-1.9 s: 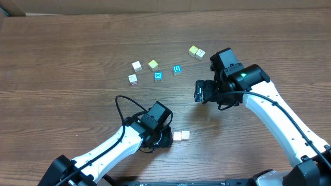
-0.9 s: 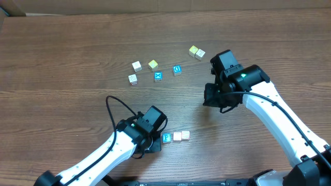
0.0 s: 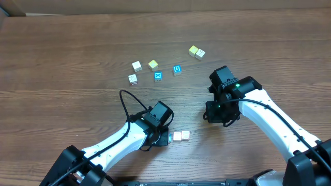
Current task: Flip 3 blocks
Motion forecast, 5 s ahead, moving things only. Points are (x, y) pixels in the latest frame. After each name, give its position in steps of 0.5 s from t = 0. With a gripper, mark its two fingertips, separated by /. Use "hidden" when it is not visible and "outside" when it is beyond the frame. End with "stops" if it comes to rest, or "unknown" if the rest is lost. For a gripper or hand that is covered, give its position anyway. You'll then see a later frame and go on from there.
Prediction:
robot's left gripper: (161, 140)/(161, 140) (163, 139)/(163, 139) (160, 142)/(160, 142) (164, 148)/(164, 148) (169, 151)/(169, 151) (169, 150)/(169, 150) (169, 149)/(169, 149) (169, 148)/(169, 148) (169, 146)/(169, 146) stops

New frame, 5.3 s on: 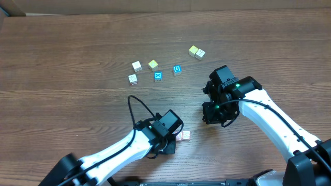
robot's left gripper: (167, 148)/(167, 148) (153, 133)/(153, 133) stops
robot's right gripper: (207, 121)/(207, 121) (206, 120)/(206, 120) (189, 128)/(189, 128) (188, 122)/(188, 122) (191, 128)/(191, 128) (188, 129)/(188, 129) (186, 130)/(186, 130) stops

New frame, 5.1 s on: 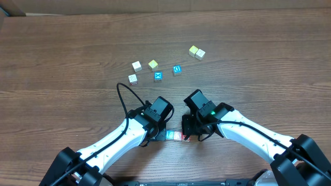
robot's right gripper: (185, 130)/(185, 130) (184, 130)/(184, 130) (184, 131)/(184, 131) (184, 129)/(184, 129) (185, 131)/(185, 131) (184, 131)/(184, 131) (182, 128)/(182, 128) (198, 93)/(211, 98) (222, 106)/(222, 106) (220, 124)/(221, 124) (208, 135)/(208, 135)

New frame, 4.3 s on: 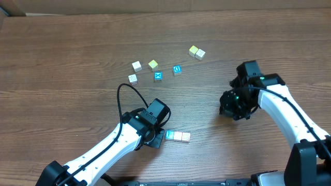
robot's left gripper: (151, 138)/(153, 139) (152, 133)/(152, 133) (153, 135)/(153, 135) (159, 134)/(159, 134) (160, 136)/(160, 136) (161, 136)/(161, 136) (162, 136)/(162, 136) (162, 135)/(162, 135) (163, 135)/(163, 135) (161, 138)/(162, 138) (161, 138)/(161, 138)
robot's right gripper: (221, 115)/(221, 115) (214, 134)/(214, 134) (198, 136)/(198, 136) (199, 141)/(200, 141) (198, 139)/(198, 139) (196, 139)/(196, 139) (195, 139)/(195, 139) (193, 139)/(194, 139) (192, 139)/(192, 139) (191, 138)/(191, 138) (188, 140)/(188, 140)

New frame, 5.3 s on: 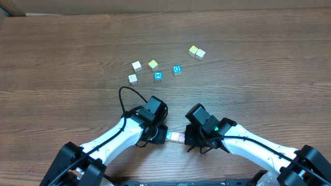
robot's left gripper: (161, 138)/(161, 138) (160, 140)/(160, 140) (160, 141)/(160, 141) (159, 141)/(160, 141) (159, 143)/(159, 143) (159, 144)/(159, 144) (161, 146)/(161, 146) (162, 146)/(162, 146) (159, 148)/(160, 148) (159, 148)/(159, 148) (160, 144)/(160, 144)
robot's right gripper: (188, 140)/(188, 140) (187, 138)/(187, 138) (186, 137)/(186, 137) (186, 136)/(186, 136) (185, 135)/(185, 135) (185, 135)/(185, 135) (186, 133)/(186, 133) stops

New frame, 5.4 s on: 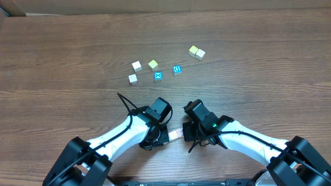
blue letter block: (165, 138) (165, 138) (166, 138) (168, 138) (169, 138) (169, 138) (169, 138) (169, 138) (170, 138) (171, 137) (175, 136)
white and red block: (173, 135) (173, 135) (173, 134) (175, 134) (175, 133) (175, 133) (175, 133) (175, 132) (175, 132) (175, 130) (175, 128)
white and red block: (180, 132) (180, 131) (180, 130) (181, 129) (182, 128) (182, 128) (181, 127) (180, 126) (179, 125) (177, 123) (173, 119)
robot's left gripper: (160, 144)/(160, 144) (161, 145)/(161, 145) (161, 145)/(161, 145) (164, 147)/(164, 146) (166, 148)/(166, 148) (166, 148)/(167, 148) (167, 148)/(167, 148) (167, 148)/(167, 148) (168, 149)/(168, 149) (171, 149)/(171, 149) (174, 149)/(174, 149)
robot's right gripper: (186, 132)/(186, 132) (185, 130)/(185, 130) (184, 128)/(184, 128) (185, 126)/(186, 126) (186, 127)/(186, 127) (185, 125)/(185, 125) (185, 125)/(185, 125) (185, 124)/(185, 124) (183, 122)/(183, 122) (182, 121)/(182, 121) (179, 125)/(179, 125)

